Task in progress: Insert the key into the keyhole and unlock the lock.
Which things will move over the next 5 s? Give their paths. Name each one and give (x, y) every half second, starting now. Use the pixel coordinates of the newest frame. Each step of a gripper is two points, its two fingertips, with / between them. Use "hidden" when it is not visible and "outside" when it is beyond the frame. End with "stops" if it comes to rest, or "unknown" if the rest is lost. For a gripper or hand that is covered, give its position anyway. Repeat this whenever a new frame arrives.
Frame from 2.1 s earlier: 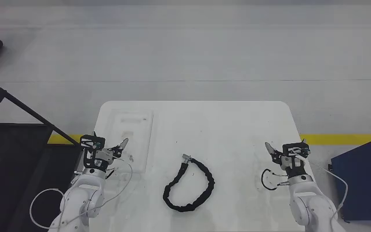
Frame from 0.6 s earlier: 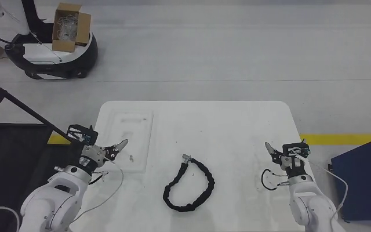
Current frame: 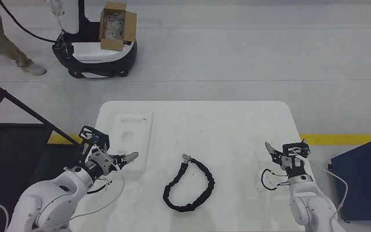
small metal key: (132, 158) (132, 158) (132, 158) (132, 158) (132, 158) (132, 158) (130, 157) (131, 149) (137, 144) (142, 152) (144, 155)
robot's left gripper: (108, 139)/(139, 156) (112, 151)/(142, 164) (108, 158)/(138, 163) (115, 162)/(144, 165) (126, 160)/(140, 161) (128, 159)/(138, 159) (132, 159)/(133, 159) (123, 150)/(123, 150) (132, 142)/(132, 142) (140, 157)/(140, 157) (140, 156)/(140, 156)
robot's right gripper: (264, 145)/(301, 140) (264, 145)/(301, 140) (264, 145)/(301, 140) (264, 145)/(301, 140) (264, 145)/(301, 140) (264, 145)/(301, 140) (264, 145)/(301, 140) (264, 145)/(301, 140) (264, 145)/(301, 140) (264, 145)/(301, 140) (263, 141)/(301, 133)

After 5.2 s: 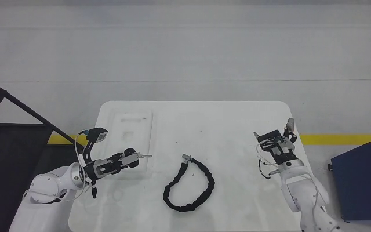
black sleeved chain lock: (189, 184) (189, 184) (189, 184) (189, 184) (189, 184) (189, 184) (189, 182) (190, 177) (191, 175) (191, 182) (191, 189)
robot's right gripper: (252, 135)/(289, 120) (217, 151)/(234, 124) (210, 158)/(224, 129) (193, 187)/(203, 150) (184, 176)/(192, 143) (190, 167)/(194, 153) (192, 168)/(196, 155) (193, 162)/(193, 161) (195, 147)/(195, 146) (192, 157)/(193, 156) (198, 184)/(198, 182)

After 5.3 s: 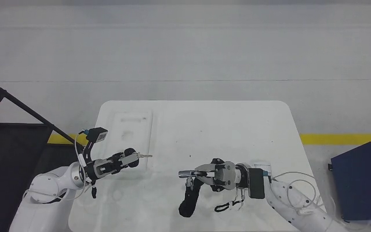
small metal key: (145, 156) (145, 156) (145, 156) (145, 156) (145, 156) (145, 156) (152, 159) (163, 166) (168, 173) (172, 171) (175, 166)
black sleeved chain lock: (191, 193) (192, 192) (193, 192) (197, 180) (190, 180) (187, 184) (191, 178) stops
robot's left gripper: (140, 156)/(140, 156) (140, 156)/(140, 156) (140, 156)/(140, 156) (140, 156)/(140, 156) (140, 156)/(140, 156) (140, 156)/(140, 156) (143, 157)/(143, 157) (161, 171)/(161, 171) (163, 175)/(163, 175) (170, 168)/(170, 169) (170, 166)/(170, 167)
robot's right gripper: (196, 176)/(196, 175) (196, 177)/(196, 175) (196, 177)/(196, 175) (202, 165)/(203, 164) (200, 158)/(200, 157) (191, 168)/(191, 167) (199, 164)/(200, 162) stops

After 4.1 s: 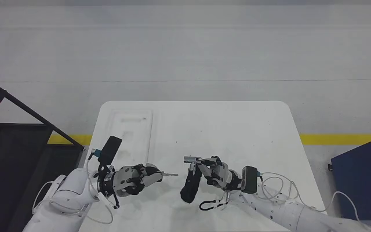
small metal key: (169, 175) (172, 170) (175, 166) (175, 166) (175, 166) (175, 166) (178, 167) (182, 171) (182, 173) stops
black sleeved chain lock: (191, 179) (191, 179) (192, 179) (197, 177) (201, 178) (200, 188) (197, 194) (197, 194) (199, 194) (202, 193) (204, 193)
robot's left gripper: (163, 175)/(163, 175) (170, 167)/(170, 167) (170, 166)/(170, 167) (170, 166)/(170, 167) (170, 166)/(170, 167) (170, 166)/(170, 167) (170, 166)/(170, 167) (176, 170)/(176, 171) (176, 171)/(176, 172) (174, 172)/(174, 172) (176, 176)/(176, 176)
robot's right gripper: (199, 164)/(200, 162) (199, 164)/(200, 162) (203, 157)/(204, 156) (212, 147)/(212, 146) (210, 159)/(210, 158) (205, 179)/(205, 177) (205, 179)/(205, 177) (205, 179)/(205, 177) (205, 179)/(205, 177) (211, 176)/(211, 175) (213, 177)/(214, 176)

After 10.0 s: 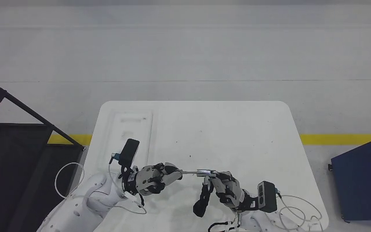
small metal key: (188, 172) (191, 172) (196, 172) (201, 172) (203, 172) (205, 172) (205, 174) (206, 175) (206, 176) (208, 185) (208, 196)
black sleeved chain lock: (204, 193) (204, 193) (206, 193) (207, 193) (206, 193) (205, 193) (207, 194) (209, 194) (210, 199) (208, 208) (208, 212)
robot's left gripper: (182, 173)/(182, 173) (186, 174)/(186, 174) (190, 170)/(190, 170) (198, 174)/(198, 175) (201, 172)/(201, 173) (202, 169)/(202, 170) (206, 176)/(206, 176) (204, 174)/(204, 175) (205, 173)/(205, 173) (208, 173)/(208, 173) (205, 169)/(205, 169)

